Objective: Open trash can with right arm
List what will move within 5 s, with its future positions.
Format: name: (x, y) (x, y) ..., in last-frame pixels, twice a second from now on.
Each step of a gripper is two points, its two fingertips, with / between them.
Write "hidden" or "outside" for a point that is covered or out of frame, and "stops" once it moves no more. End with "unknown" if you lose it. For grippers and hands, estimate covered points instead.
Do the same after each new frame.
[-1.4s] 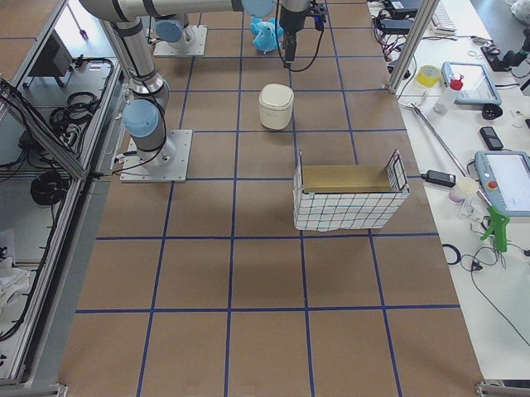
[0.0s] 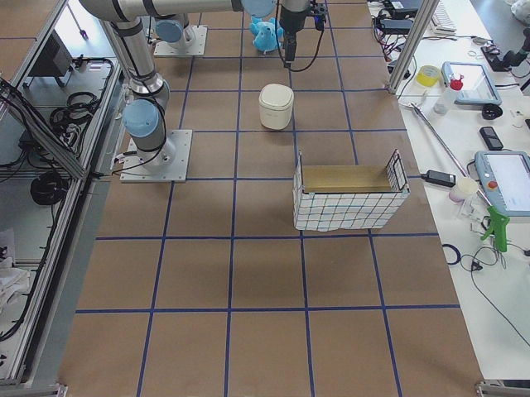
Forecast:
black robot gripper: (287, 68)/(287, 66) (285, 66)/(285, 65) (283, 65)/(283, 63) (282, 70)/(282, 69) (282, 81)/(282, 79) (281, 92)/(281, 90) (279, 96)/(279, 95) (276, 97)/(276, 95) (274, 98)/(274, 96) (273, 92)/(273, 90) (276, 68)/(276, 66)

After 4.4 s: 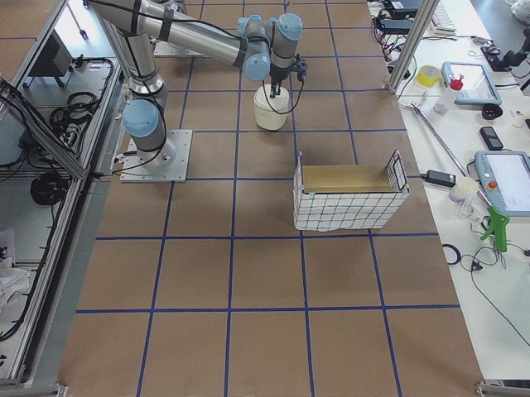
black robot gripper: (272, 98)/(272, 96) (275, 73)/(275, 72) (281, 64)/(281, 62) (287, 62)/(287, 61) (293, 61)/(293, 59) (296, 62)/(296, 61) (294, 65)/(294, 63) (289, 66)/(289, 64) (286, 66)/(286, 64) (283, 67)/(283, 65) (282, 67)/(282, 65)

